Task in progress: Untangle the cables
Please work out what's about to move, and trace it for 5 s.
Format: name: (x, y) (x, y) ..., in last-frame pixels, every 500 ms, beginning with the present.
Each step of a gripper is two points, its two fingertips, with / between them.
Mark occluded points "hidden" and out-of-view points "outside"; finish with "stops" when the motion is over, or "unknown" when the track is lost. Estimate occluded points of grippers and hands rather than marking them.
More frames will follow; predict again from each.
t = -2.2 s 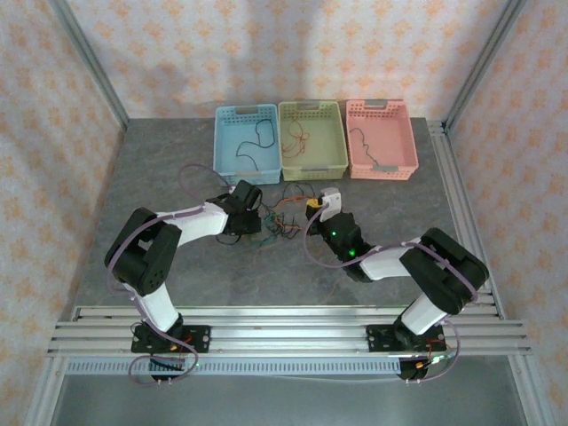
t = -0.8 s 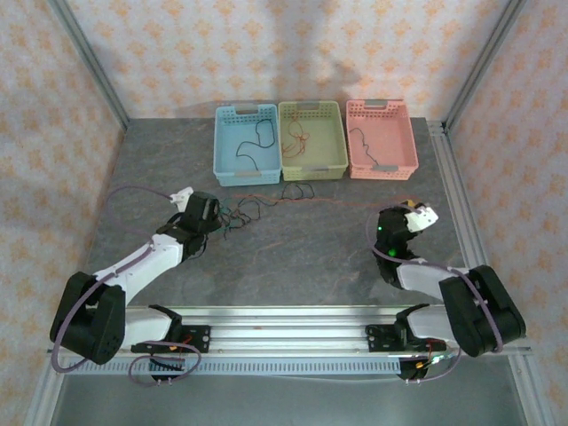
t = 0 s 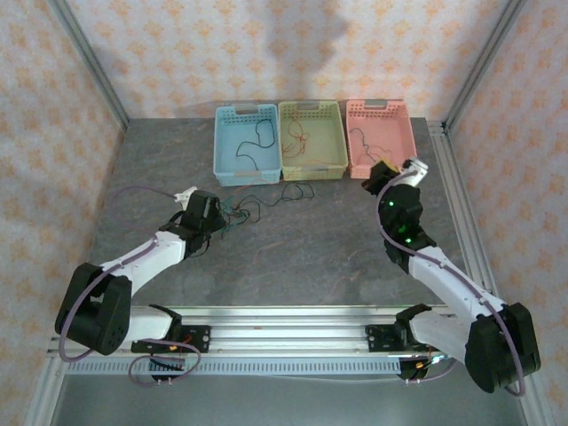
orange cable: (302, 179) (293, 200) (288, 200) (288, 206) (287, 204) (286, 201) (286, 198) (293, 176) (308, 152) (322, 155) (330, 200)
green cable: (233, 211) (236, 209) (242, 211) stops
robot's left gripper: (209, 216)/(209, 216) (213, 212)/(213, 212) (223, 212)/(223, 212) stops
robot's right gripper: (383, 160)/(383, 160) (346, 201)/(361, 203) (279, 199)/(292, 188) (256, 199)/(259, 181) (248, 191)/(250, 176) (240, 183)/(243, 172) (244, 162)/(246, 160) (296, 125)/(296, 125) (336, 96)/(336, 96) (333, 50)/(333, 50) (366, 126)/(366, 126)

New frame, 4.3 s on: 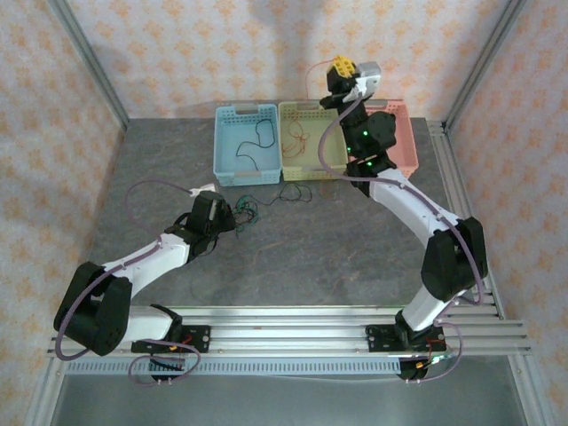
orange cable: (319, 138) (327, 182) (335, 227) (341, 256) (342, 259) (341, 259) (337, 242) (328, 200) (320, 157) (315, 139) (314, 138)
green cable: (245, 209) (245, 209) (245, 209) (245, 209) (246, 209) (247, 209) (247, 209) (246, 209) (246, 209) (253, 210) (264, 213)
bundled black cable: (243, 215) (243, 215) (243, 215) (244, 215) (244, 215) (245, 215) (245, 215) (245, 215) (245, 215) (249, 215) (262, 216)
robot's left gripper: (225, 212)/(225, 212) (225, 213)/(225, 213) (226, 214)/(226, 214) (227, 213)/(227, 213) (228, 213)/(228, 213) (229, 212)/(229, 212) (229, 212)/(229, 212) (229, 212)/(229, 212) (230, 212)/(230, 212) (236, 213)/(236, 213) (249, 210)/(249, 210)
robot's right gripper: (336, 58)/(336, 58) (360, 91)/(360, 91) (351, 207)/(351, 207) (345, 235)/(349, 236) (335, 240)/(352, 244) (337, 248)/(346, 249) (337, 229)/(337, 229) (332, 120)/(332, 120) (312, 118)/(326, 120) (312, 166)/(326, 164) (302, 219)/(315, 214)

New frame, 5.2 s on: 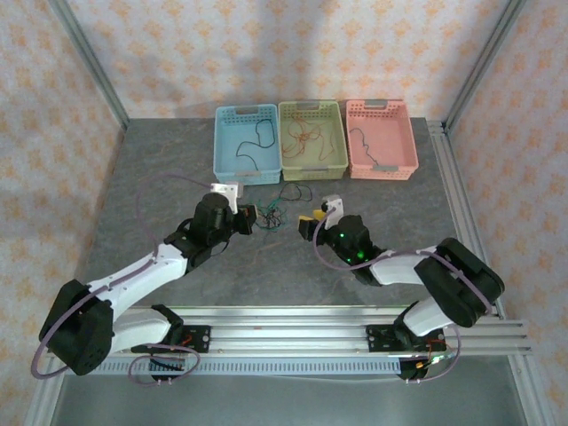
green cable: (269, 215) (275, 218) (281, 221) (289, 219) (301, 212) (319, 201) (313, 201) (304, 217) (310, 216) (317, 215) (323, 215)
bundled black cable: (269, 217) (277, 223) (284, 229) (294, 226) (317, 219) (335, 214) stops
robot's left gripper: (254, 207)/(254, 207) (264, 212)/(264, 212) (266, 214)/(266, 214) (269, 213)/(269, 213) (269, 212)/(269, 212) (255, 206)/(255, 206) (262, 215)/(280, 219) (270, 216)/(283, 219) (274, 215)/(274, 215) stops
robot's right gripper: (301, 217)/(313, 213) (297, 215)/(310, 207) (284, 224)/(297, 215) (292, 219)/(297, 216) (315, 205)/(315, 205) (341, 203)/(341, 203) (328, 203)/(328, 203) (307, 212)/(307, 212) (316, 207)/(330, 206) (337, 199)/(354, 201) (358, 201)/(361, 202)

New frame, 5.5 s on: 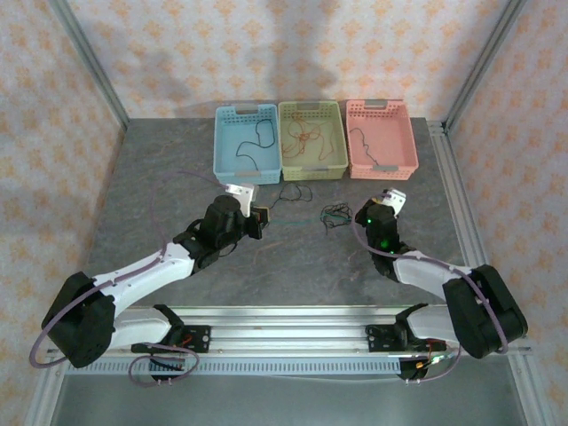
green cable: (318, 217) (318, 216) (312, 211) (312, 209) (306, 219) (298, 225) (308, 204) (369, 153) (382, 115) (384, 132) (383, 135)
robot's left gripper: (266, 209)/(266, 209) (260, 207)/(260, 207) (260, 209)/(260, 209) (255, 211)/(255, 211) (262, 214)/(263, 214) (284, 227)/(284, 227) (273, 217)/(290, 223) (250, 203)/(273, 208) (247, 207)/(271, 212) stops
robot's right gripper: (374, 200)/(374, 200) (377, 199)/(377, 200) (345, 197)/(360, 199) (366, 192)/(387, 199) (348, 198)/(349, 198) (285, 220)/(285, 220) (309, 198)/(309, 198) (381, 148)/(381, 148) (407, 115)/(407, 115) (386, 123)/(399, 132) (389, 134)/(402, 144)

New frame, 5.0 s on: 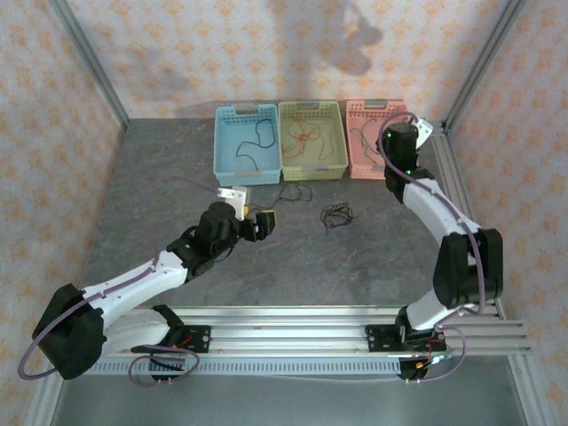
loose black cable: (285, 199) (285, 199) (285, 199) (285, 199) (285, 199) (285, 199) (285, 199) (283, 205) (283, 220) (284, 234) (284, 243)
robot's left gripper: (248, 208)/(272, 212) (249, 210)/(272, 214) (230, 212)/(254, 210) (229, 211)/(253, 208) (227, 209)/(251, 205) (227, 209)/(250, 205) (227, 209)/(250, 205) (229, 209)/(252, 206) (251, 210)/(273, 212) (259, 213)/(280, 217) (257, 212)/(273, 215)
robot's right gripper: (390, 133)/(403, 143) (343, 197)/(357, 201) (315, 206)/(331, 206) (323, 190)/(343, 192) (311, 185)/(327, 190) (296, 195)/(309, 203) (299, 196)/(306, 202) (307, 190)/(307, 190) (299, 195)/(299, 195) (291, 207)/(291, 207) (282, 218)/(282, 218)

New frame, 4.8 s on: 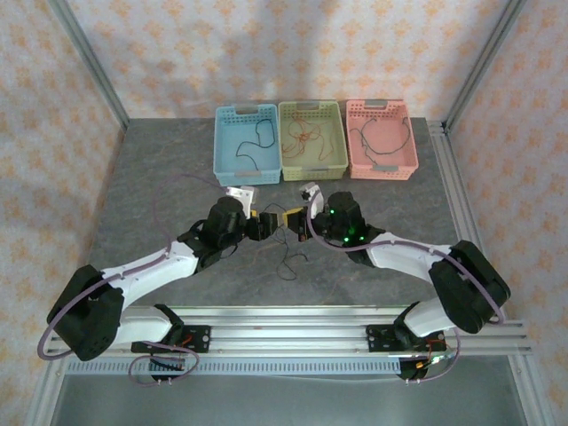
loose black cable: (284, 243) (284, 243) (281, 225) (275, 217) (247, 154) (252, 115) (243, 155) stops
bundled black cable: hidden hidden hidden (336, 216) (336, 216) (336, 216) (336, 215) (336, 213) (334, 211) (329, 210) (315, 212)
robot's left gripper: (256, 212)/(275, 215) (257, 212)/(271, 214) (260, 208)/(260, 208) (256, 208)/(256, 208) (231, 112)/(231, 112) (248, 93)/(248, 93) (230, 143)/(239, 141) (210, 143)/(233, 136) (259, 201)/(280, 201) (263, 208)/(282, 209) (264, 202)/(283, 203)
robot's right gripper: (284, 215)/(284, 215) (281, 216)/(281, 216) (304, 200)/(309, 198) (318, 196)/(337, 193) (330, 196)/(349, 195) (330, 196)/(349, 196) (328, 197)/(347, 197) (341, 193)/(358, 197) (356, 197)/(372, 205) (340, 198)/(346, 201) (319, 202)/(319, 202)

